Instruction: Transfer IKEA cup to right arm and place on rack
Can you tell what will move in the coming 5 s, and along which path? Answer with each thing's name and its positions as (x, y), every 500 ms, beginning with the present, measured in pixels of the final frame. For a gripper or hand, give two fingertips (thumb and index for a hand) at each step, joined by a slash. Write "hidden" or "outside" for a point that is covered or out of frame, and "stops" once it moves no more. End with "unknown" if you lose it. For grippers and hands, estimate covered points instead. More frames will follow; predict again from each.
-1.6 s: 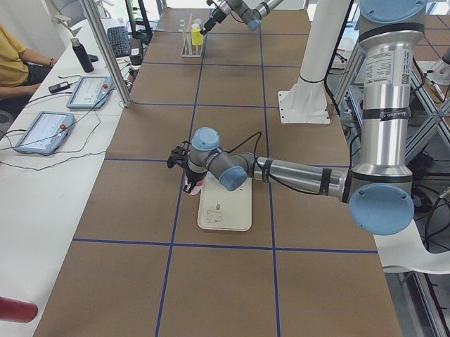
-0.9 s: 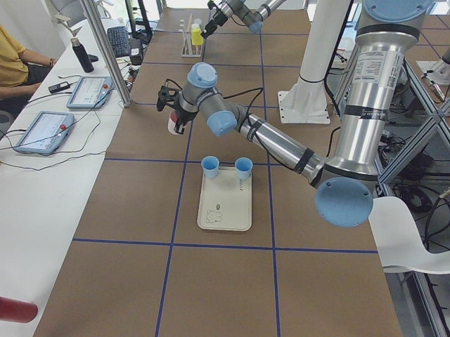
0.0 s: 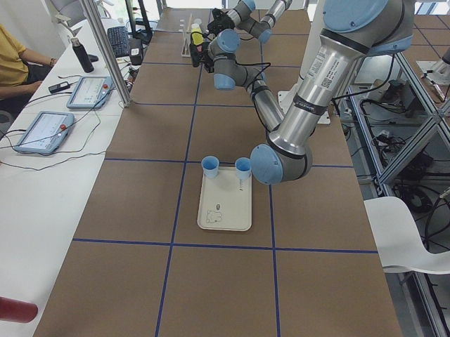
pink cup: (205, 48) (205, 45) (206, 42) (207, 39) (210, 39) (212, 38) (216, 36) (218, 36) (219, 36) (217, 39) (202, 35)
human hand on the left: (40, 84)/(42, 86) (41, 82)/(43, 84) (42, 79)/(45, 81) stops
robot's left gripper: (202, 63)/(202, 62) (206, 52)/(206, 51) (208, 50)/(208, 50) (210, 47)/(210, 46) (212, 46)/(212, 46) (215, 45)/(215, 45) (219, 44)/(219, 43) (221, 43)/(221, 42) (221, 44)/(221, 43) (222, 53)/(218, 39) (213, 69)/(211, 51)
robot's right gripper: (203, 38)/(207, 49) (204, 32)/(210, 47) (207, 28)/(214, 45) (207, 27)/(214, 44) (207, 27)/(214, 44) (207, 27)/(214, 44) (208, 27)/(214, 44) (209, 26)/(215, 43) (210, 31)/(214, 43) (211, 34)/(214, 45) (198, 34)/(200, 42)

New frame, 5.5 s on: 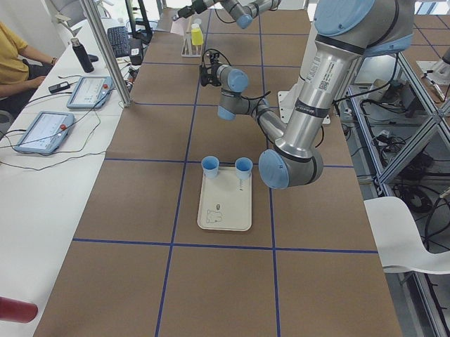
pink cup: (179, 26) (179, 26) (179, 26) (179, 27) (180, 26) (180, 26) (181, 29) (181, 32) stops
robot's left gripper: (210, 75)/(209, 56) (210, 77)/(208, 58) (209, 78)/(208, 59) (209, 78)/(208, 59) (209, 77)/(207, 59) (209, 77)/(207, 59) (209, 78)/(207, 59) (195, 87)/(198, 69) (179, 118)/(188, 103) (196, 151)/(206, 136) (222, 171)/(229, 154)
robot's right gripper: (173, 20)/(176, 21) (162, 14)/(166, 10) (168, 23)/(171, 18) (173, 23)/(175, 18) (173, 21)/(176, 16) (174, 22)/(177, 17) (175, 25)/(178, 19) (176, 27)/(180, 20) (178, 23)/(182, 17) (184, 21)/(187, 15) (191, 24)/(193, 19)

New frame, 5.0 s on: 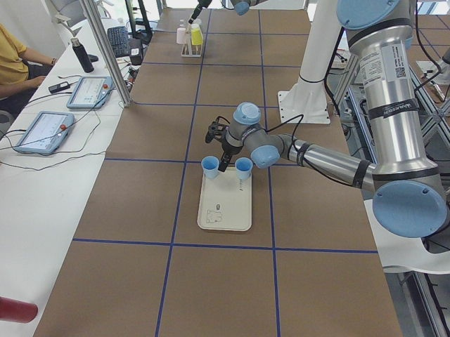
light blue cup: (243, 168) (243, 168) (243, 168) (243, 169) (241, 164) (230, 140) (205, 103) (209, 78) (214, 56) (220, 51) (226, 46)
human hand on the left: (44, 76)/(46, 78) (44, 76)/(46, 78) (44, 76)/(46, 78) (44, 76)/(46, 78) (44, 76)/(46, 78) (44, 77)/(46, 79) (42, 79)/(44, 81) (39, 82)/(41, 84) (37, 85)/(40, 87) (39, 81)/(42, 83) (42, 77)/(45, 78)
robot's left gripper: (221, 170)/(228, 153) (238, 173)/(242, 157) (241, 177)/(244, 161) (243, 182)/(246, 167) (247, 173)/(247, 172) (230, 145)/(230, 144) (207, 107)/(207, 106) (208, 81)/(208, 80) (218, 62)/(218, 61) (227, 55)/(227, 55) (230, 53)/(230, 52)
robot's right gripper: (190, 24)/(193, 19) (194, 24)/(196, 19) (195, 24)/(198, 19) (196, 25)/(198, 20) (197, 25)/(199, 20) (201, 35)/(204, 31) (210, 51)/(213, 52) (221, 45)/(226, 55) (226, 39)/(232, 52) (229, 37)/(235, 52) (229, 34)/(235, 50)

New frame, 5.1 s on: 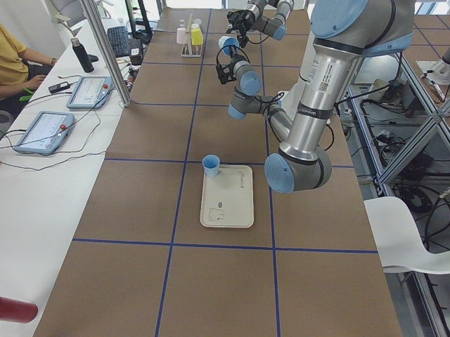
light blue cup: (228, 45) (229, 44) (230, 43) (230, 44) (229, 46) (218, 47) (208, 47) (196, 43) (179, 24) (173, 15) (176, 15)
robot's left gripper: (231, 53)/(231, 52) (232, 50)/(232, 50) (233, 49)/(233, 48) (234, 49)/(233, 48) (236, 55)/(232, 43) (235, 61)/(230, 43) (226, 70)/(221, 52) (221, 74)/(217, 56) stops
robot's right gripper: (228, 34)/(235, 50) (226, 34)/(233, 49) (225, 34)/(233, 49) (225, 35)/(232, 49) (225, 37)/(230, 48) (223, 35)/(228, 47) (214, 39)/(217, 49) (193, 35)/(195, 38) (174, 15)/(178, 14) (169, 11)/(173, 7) (178, 16)/(182, 11)

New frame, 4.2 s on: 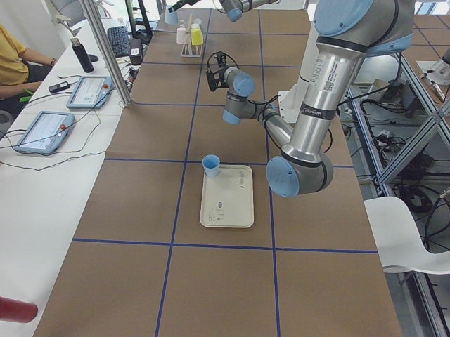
light blue cup: (172, 15) (174, 15) (177, 15) (179, 16) (180, 16) (180, 17) (181, 19) (182, 21) (182, 23) (182, 27) (181, 29)
robot's left gripper: (221, 76)/(217, 57) (221, 77)/(217, 58) (220, 77)/(216, 59) (220, 78)/(216, 59) (220, 78)/(216, 60) (220, 78)/(216, 60) (220, 78)/(216, 60) (221, 78)/(216, 60) (220, 78)/(217, 60) (221, 78)/(217, 60) (214, 89)/(212, 70)
robot's right gripper: (170, 11)/(174, 8) (173, 13)/(177, 9) (179, 16)/(183, 11) (177, 12)/(181, 8) (178, 13)/(182, 9) (178, 14)/(182, 10) (178, 16)/(182, 11) (179, 18)/(183, 14) (180, 21)/(184, 16) (179, 26)/(184, 19) (177, 23)/(181, 17)

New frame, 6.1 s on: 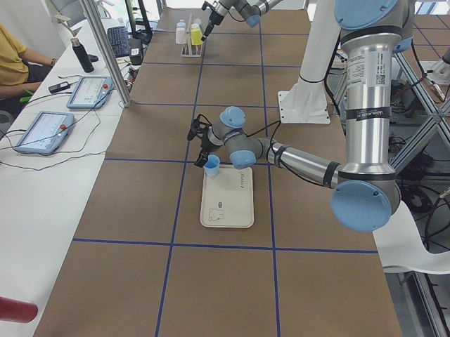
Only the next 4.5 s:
light blue cup: (211, 165) (211, 165) (210, 166) (210, 156) (210, 147) (211, 120) (214, 83) (217, 62) (219, 53) (221, 46)
robot's left gripper: (196, 164)/(202, 148) (198, 174)/(203, 158) (206, 177)/(210, 162) (211, 174)/(213, 168) (213, 161)/(213, 160) (203, 130)/(203, 129) (211, 90)/(211, 90) (211, 69)/(211, 69) (217, 57)/(217, 56) (224, 54)/(224, 53)
robot's right gripper: (202, 41)/(204, 37) (205, 45)/(207, 41) (207, 46)/(208, 42) (208, 46)/(210, 42) (209, 45)/(211, 41) (213, 51)/(214, 50) (220, 55)/(222, 58) (224, 38)/(228, 51) (223, 31)/(229, 47) (223, 31)/(229, 47)

